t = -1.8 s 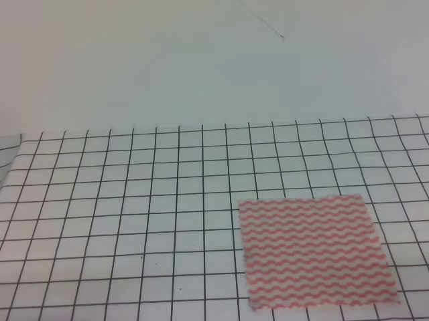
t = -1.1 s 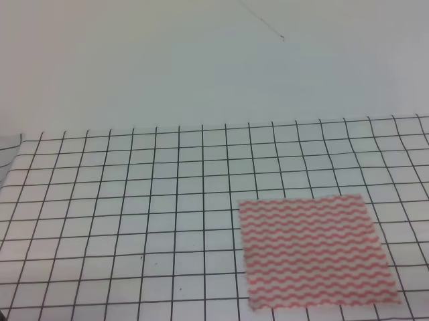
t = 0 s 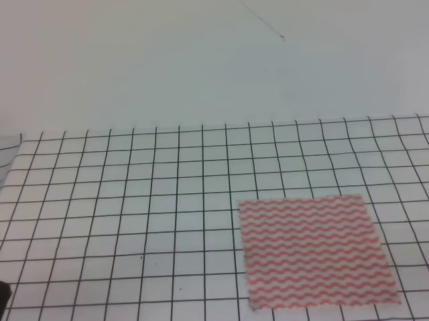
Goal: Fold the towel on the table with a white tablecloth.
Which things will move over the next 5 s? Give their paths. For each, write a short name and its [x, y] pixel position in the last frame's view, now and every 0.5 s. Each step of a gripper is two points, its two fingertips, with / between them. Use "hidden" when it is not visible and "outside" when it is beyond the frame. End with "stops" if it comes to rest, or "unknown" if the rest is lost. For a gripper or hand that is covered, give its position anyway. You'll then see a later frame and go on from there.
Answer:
pink and white wavy striped towel: [314, 251] [314, 251] [314, 251] [314, 251] [314, 251] [314, 251] [313, 251] [311, 251] [309, 240] [307, 228] [308, 222]
robot's left gripper: outside outside [58, 213]/[58, 213] [113, 224]/[113, 224] [162, 233]/[164, 233] [170, 237]/[188, 239] [170, 238]/[189, 241] [170, 237]/[189, 240] [168, 232]/[187, 235] stops
robot's right gripper: outside outside outside [421, 261]/outside [393, 287]/outside [385, 301]/[425, 312] [376, 291]/[411, 304] [383, 286]/[388, 287] [372, 248]/[373, 248] [353, 217]/[354, 217] [352, 203]/[353, 203]

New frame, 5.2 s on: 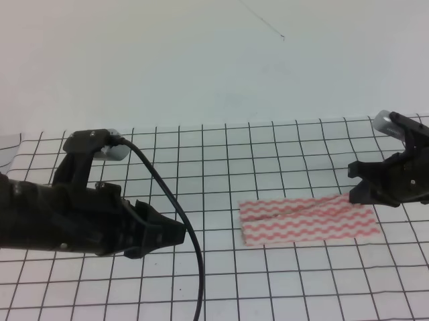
robot's left gripper: [168, 231]/[187, 233] [169, 234]/[188, 237] [169, 236]/[188, 239] [169, 236]/[188, 239] [168, 236]/[188, 240] [168, 236]/[188, 240] [168, 237]/[187, 240] [166, 233]/[186, 236] [165, 230]/[184, 233] [162, 222]/[182, 225] [160, 220]/[180, 223]
robot's right gripper: [354, 201]/[355, 201] [349, 194]/[367, 200] [346, 180]/[378, 188] [348, 187]/[360, 187] [351, 212]/[351, 212] [353, 227]/[353, 227] [359, 199]/[359, 199] [357, 211]/[358, 211] [358, 207]/[358, 207] [330, 200]/[330, 200] [286, 205]/[286, 205]

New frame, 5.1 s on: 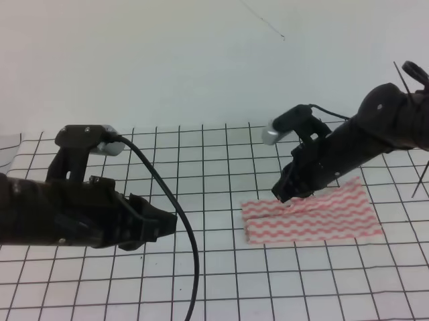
robot's left gripper: [159, 221]/[180, 224] [158, 222]/[178, 226] [165, 222]/[184, 225] [216, 199]/[230, 197] [240, 209]/[258, 196] [251, 223]/[272, 206] [265, 230]/[285, 214] [287, 209]/[293, 203] [270, 212]/[273, 211] [261, 227]/[276, 223] [271, 224]/[287, 221]
robot's right gripper: [283, 205]/[283, 205] [290, 229]/[298, 216] [285, 210]/[295, 196] [293, 170]/[293, 170] [312, 183]/[313, 183] [313, 184]/[313, 183] [314, 184]/[314, 184] [315, 186]/[316, 185] [317, 189]/[317, 189] [318, 193]/[318, 193] [318, 193]/[319, 193]

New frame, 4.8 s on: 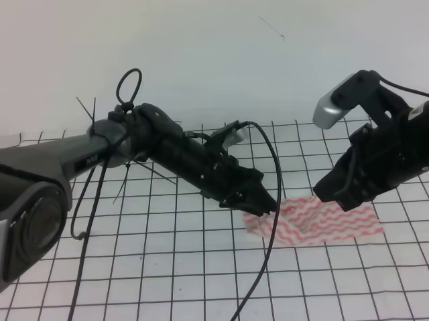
robot's left gripper: [268, 222]/[284, 218] [278, 238]/[294, 235] [279, 246]/[295, 243] [280, 215]/[296, 215] [268, 211]/[284, 213] [272, 228]/[288, 230] [277, 236]/[288, 238] [282, 217]/[283, 217] [276, 206]/[276, 206] [276, 202]/[277, 203] [264, 202]/[278, 207]
robot's right gripper: [318, 193]/[318, 193] [320, 192]/[320, 192] [321, 192]/[321, 192] [321, 194]/[321, 194] [321, 195]/[322, 195] [321, 195]/[322, 195] [321, 196]/[321, 196] [321, 196]/[321, 196] [322, 200]/[322, 199] [323, 204]/[323, 204] [324, 193]/[324, 193]

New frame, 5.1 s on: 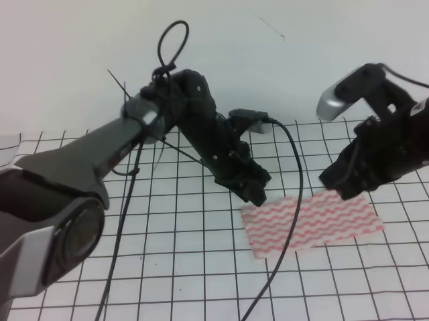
robot's left gripper: [260, 198]/[276, 204] [248, 158]/[258, 160] [246, 93]/[247, 93] [215, 118]/[215, 118] [201, 165]/[201, 165] [205, 173]/[205, 173] [205, 172]/[205, 172] [206, 172]/[206, 172] [208, 174]/[208, 174] [209, 179]/[209, 179] [209, 180]/[209, 180]
robot's right gripper: [329, 185]/[329, 185] [392, 174]/[393, 174] [402, 214]/[405, 214] [391, 224]/[404, 229] [380, 220]/[412, 238] [372, 218]/[401, 238] [369, 212]/[394, 232] [351, 221]/[366, 233] [354, 217]/[364, 222] [358, 222]/[368, 224] [329, 223]/[339, 224]

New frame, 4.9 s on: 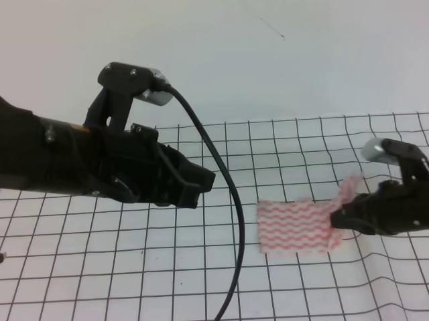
pink and white wavy striped towel: [307, 223] [293, 222] [287, 220] [287, 222] stops
robot's left gripper: [209, 180]/[209, 180] [210, 184]/[210, 184] [211, 192]/[211, 192] [211, 192]/[211, 192] [211, 187]/[211, 187] [188, 199]/[188, 199] [156, 196]/[156, 196] [157, 197]/[157, 197] [158, 201]/[158, 201] stops
robot's right gripper: [338, 223]/[347, 223] [296, 236]/[305, 235] [268, 234]/[287, 232] [260, 211]/[277, 208] [286, 198]/[291, 198] [258, 246]/[277, 229] [267, 228]/[283, 204] [292, 201]/[310, 178] [258, 234]/[274, 212] [255, 240]/[272, 219] [263, 235]/[270, 226]

